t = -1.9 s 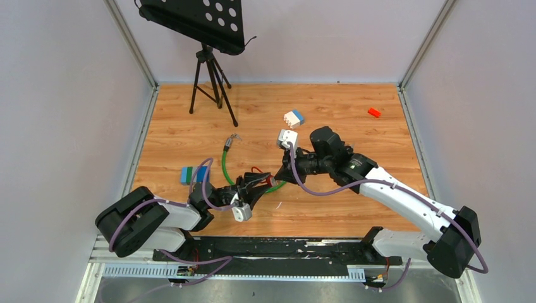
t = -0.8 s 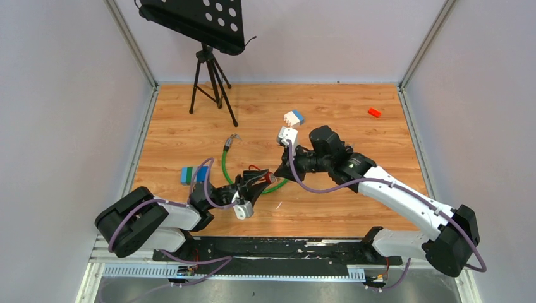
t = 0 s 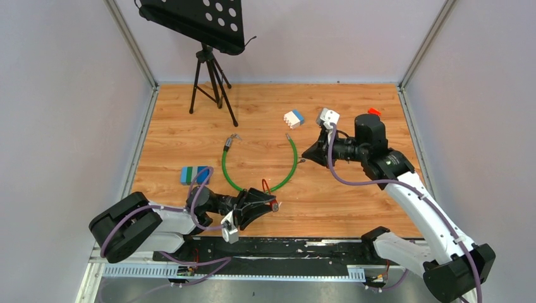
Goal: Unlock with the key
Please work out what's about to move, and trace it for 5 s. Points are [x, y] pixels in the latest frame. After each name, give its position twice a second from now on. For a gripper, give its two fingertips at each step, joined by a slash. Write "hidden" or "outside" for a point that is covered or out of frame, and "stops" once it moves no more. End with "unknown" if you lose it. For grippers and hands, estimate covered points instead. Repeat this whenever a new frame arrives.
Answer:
red cable padlock: [271, 199] [270, 186] [266, 171] [266, 168] [265, 166] [265, 165] [265, 165] [265, 165] [265, 164] stops
small silver key: [301, 159] [291, 168] [283, 174] [281, 171] [279, 168] [279, 167] [278, 166] [278, 166] [277, 165] [276, 162] [274, 160]
robot's left gripper: [275, 200]/[275, 207] [274, 192]/[275, 199] [273, 169]/[275, 175] [272, 165]/[274, 172] [271, 162]/[274, 169] [271, 161]/[274, 167] [272, 161]/[275, 168] [272, 161]/[275, 168] [271, 161]/[275, 168] [269, 157]/[273, 164] [268, 156]/[272, 163]
robot's right gripper: [302, 155]/[302, 154] [294, 162]/[295, 162] [283, 172]/[283, 171] [281, 168]/[281, 168] [279, 164]/[279, 164] [278, 163]/[278, 163] [278, 162]/[278, 162] [277, 162]/[277, 162] [277, 161]/[277, 161] [275, 158]/[275, 158] [273, 156]/[274, 156]

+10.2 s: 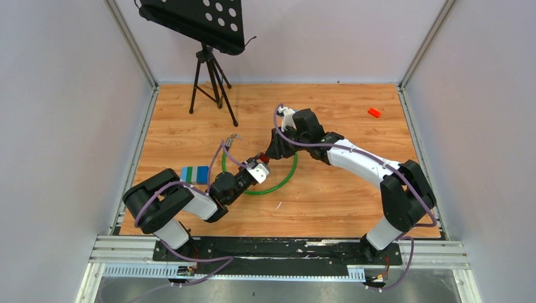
robot's right gripper: [266, 155]/[271, 153] [268, 153]/[273, 151] [270, 152]/[274, 151] [271, 151]/[277, 149] [271, 150]/[277, 147] [273, 148]/[276, 147] [275, 147]/[277, 146] [276, 147]/[276, 146] [272, 149]/[272, 148] [272, 153]/[272, 153] [273, 157]/[273, 157]

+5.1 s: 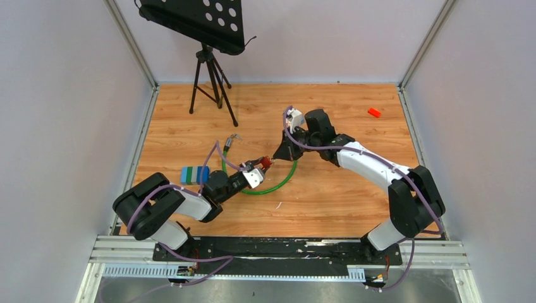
small silver key: [273, 159] [276, 160] [279, 161] [281, 163] [283, 164] [284, 164] [283, 163] stops
robot's right gripper: [274, 157]/[274, 157] [277, 159]/[278, 159] [278, 156]/[278, 156] [288, 152]/[295, 149] [285, 161]/[289, 158] [285, 160]/[286, 159] [285, 159]/[285, 159] [283, 159]/[283, 159] [283, 161]/[283, 161] stops

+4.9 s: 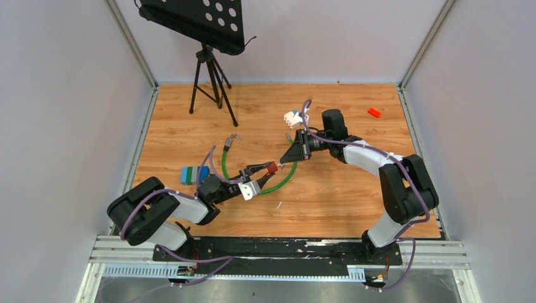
red cable padlock: [271, 167] [269, 167] [268, 167] [267, 166] [268, 165] [268, 166] [265, 172] [263, 211] [265, 266] stops
small silver key: [280, 165] [277, 164] [277, 165] [278, 166] [278, 168] [278, 169] [276, 169] hidden hidden [286, 190] [286, 187]
robot's left gripper: [272, 164]/[275, 172] [270, 163]/[273, 171] [268, 163]/[272, 170] [268, 160]/[272, 167] [269, 161]/[273, 169] [270, 162]/[273, 169] [269, 162]/[272, 170] [273, 163]/[273, 163] [266, 160]/[267, 163] [273, 167]/[270, 187] [265, 213]/[248, 232]
robot's right gripper: [279, 161]/[279, 161] [276, 160]/[276, 160] [276, 160]/[276, 160] [275, 165]/[275, 164] [276, 166]/[276, 165] [276, 167]/[276, 166] [272, 170]/[273, 169] [265, 188]/[265, 188] [275, 176]/[275, 176] [288, 186]/[290, 184] [296, 175]/[302, 168]

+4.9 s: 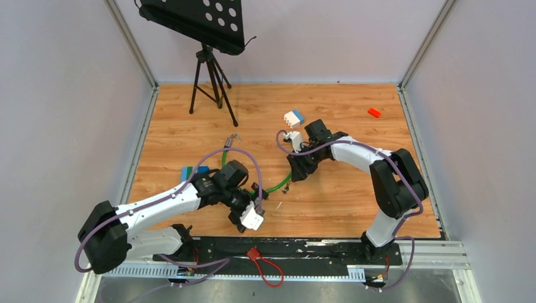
red cable padlock: [265, 266] [265, 266] [265, 266] [265, 266] [269, 243] [266, 191] [263, 174] stops
robot's left gripper: [267, 201]/[253, 222] [259, 241]/[238, 254] [265, 243]/[247, 257] [261, 250]/[249, 259] [256, 239]/[250, 245] [254, 174]/[252, 182] [249, 164]/[250, 178] [233, 143]/[243, 162] [227, 143]/[239, 162] [238, 151]/[246, 170] [269, 170]/[267, 187]
robot's right gripper: [293, 180]/[298, 174] [305, 165]/[313, 158] [306, 166]/[313, 160] [307, 166]/[314, 159] [308, 166]/[314, 159] [306, 167]/[313, 160] [293, 188]/[297, 177] [284, 198]/[287, 184] [283, 191]/[284, 186] [286, 188]/[286, 187] [284, 174]/[284, 173]

